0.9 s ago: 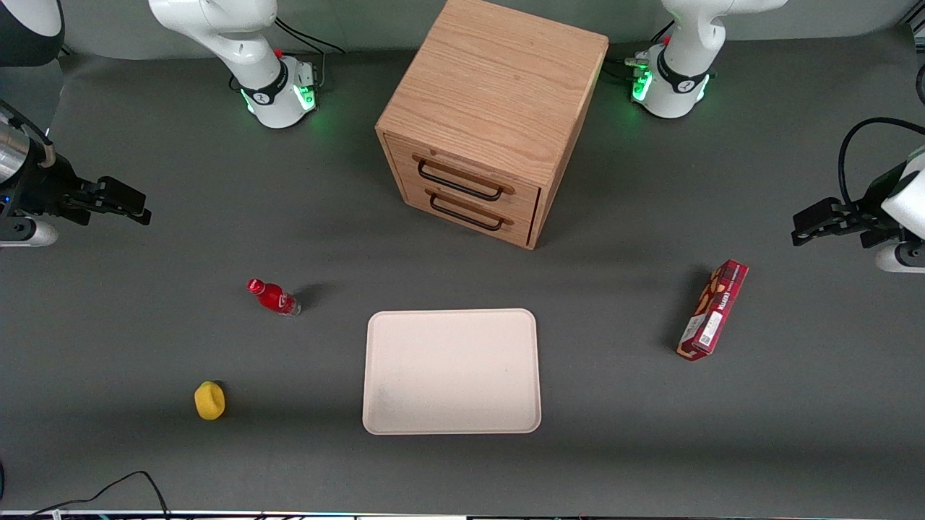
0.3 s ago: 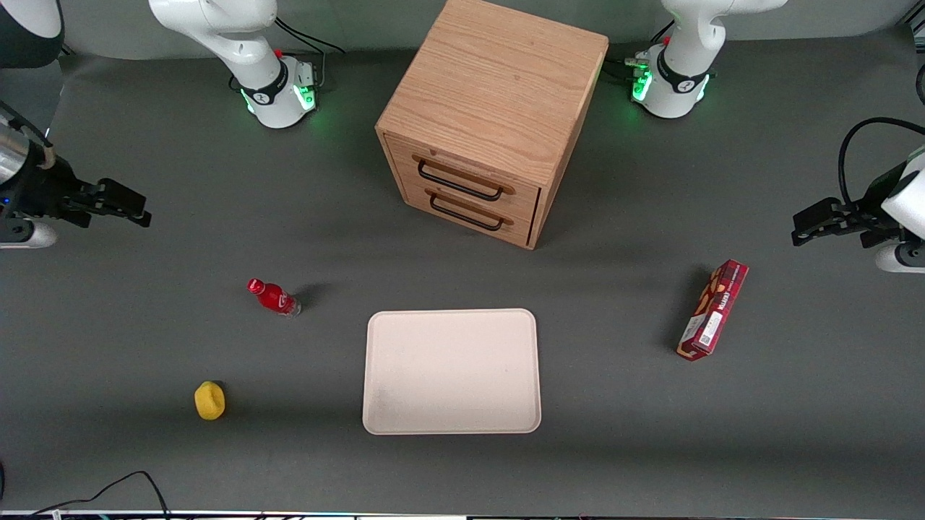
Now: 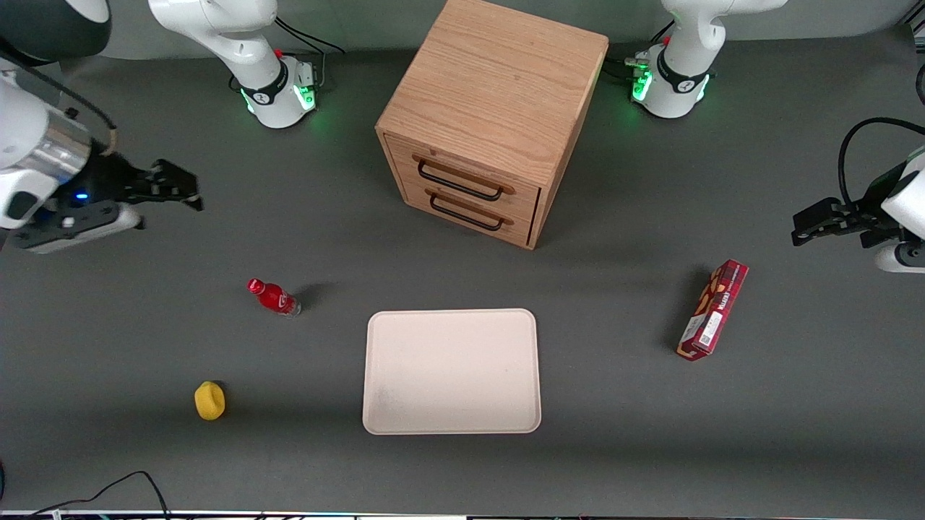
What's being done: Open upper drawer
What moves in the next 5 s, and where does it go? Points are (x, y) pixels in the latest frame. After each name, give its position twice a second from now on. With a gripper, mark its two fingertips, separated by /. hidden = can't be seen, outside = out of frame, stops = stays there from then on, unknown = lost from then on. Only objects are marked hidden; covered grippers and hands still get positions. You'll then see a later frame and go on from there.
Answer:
wooden upper drawer with black handle: (462, 176) (462, 176) (462, 176) (462, 176) (462, 176) (462, 176) (462, 177) (459, 186) (454, 194) (450, 202) (446, 212)
left gripper: (201, 207)/(195, 182) (323, 202)/(311, 178) (408, 183)/(390, 167) (447, 179)/(429, 165) (462, 179)/(445, 168) (468, 181)/(452, 171) (473, 185)/(457, 176) (462, 200)/(447, 192) (449, 214)/(435, 206) (434, 229)/(420, 220) (416, 246)/(403, 237)

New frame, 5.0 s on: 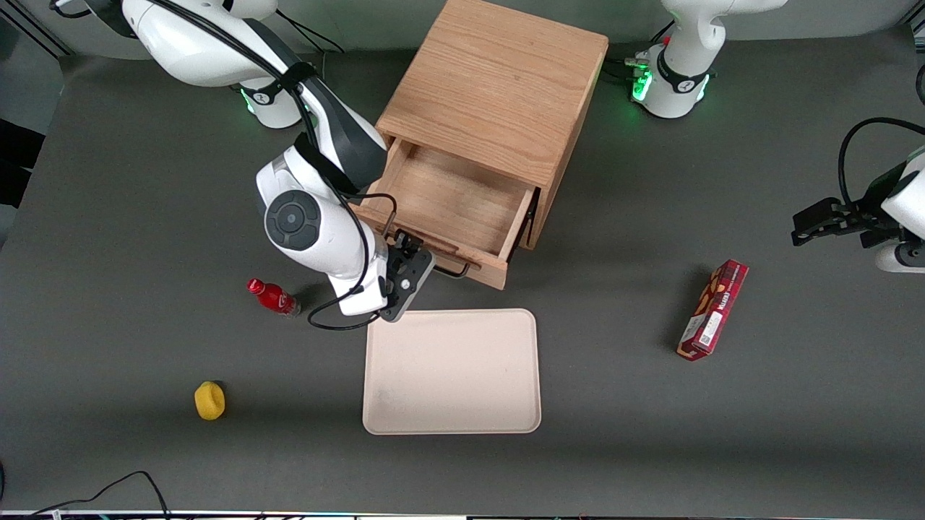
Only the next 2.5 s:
wooden upper drawer with black handle: (445, 212) (441, 220) (437, 228) stops
left gripper: (415, 247)/(402, 238) (399, 259)/(386, 251) (386, 271)/(373, 263) (380, 276)/(367, 267) (384, 278)/(370, 268) (375, 280)/(358, 262)

